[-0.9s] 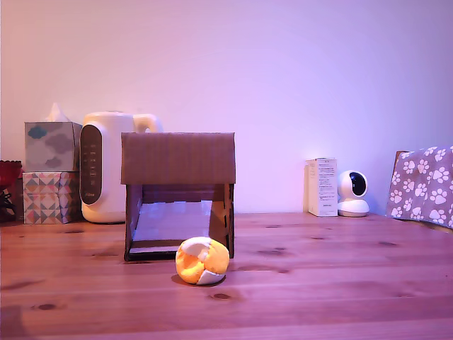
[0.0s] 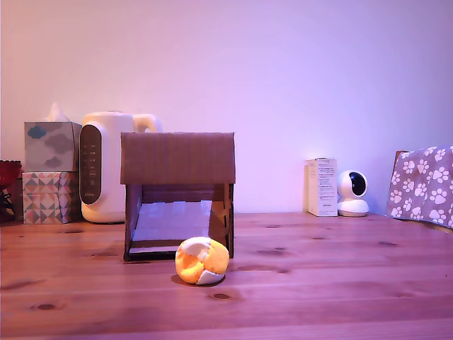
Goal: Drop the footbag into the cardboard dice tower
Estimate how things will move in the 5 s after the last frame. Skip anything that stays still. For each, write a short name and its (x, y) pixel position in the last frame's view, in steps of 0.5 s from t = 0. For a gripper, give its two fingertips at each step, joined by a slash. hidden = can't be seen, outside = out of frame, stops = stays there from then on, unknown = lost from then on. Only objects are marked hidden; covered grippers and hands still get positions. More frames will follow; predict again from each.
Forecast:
yellow and white footbag: (202, 261) (202, 261) (202, 261) (202, 261) (202, 261) (202, 261) (202, 261) (202, 260) (197, 223) (186, 134) (172, 70)
gripper: outside outside (65, 100)/(66, 99) (135, 170)/(135, 170) (158, 205)/(159, 205) (173, 224)/(205, 214) (179, 241)/(220, 236) (193, 263)/(226, 262) (202, 248)/(211, 247) (194, 143)/(201, 139) (174, 59)/(182, 56)

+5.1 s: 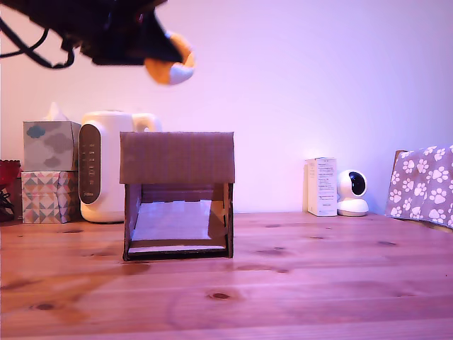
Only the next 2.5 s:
yellow and white footbag: (169, 59) (178, 80) (186, 141) (184, 237) (182, 251) (182, 251)
gripper: (169, 63)/(177, 60) (183, 86)/(190, 84) (188, 119)/(195, 117) (175, 109)/(205, 99) (185, 50)/(187, 48) (155, 63)/(155, 63)

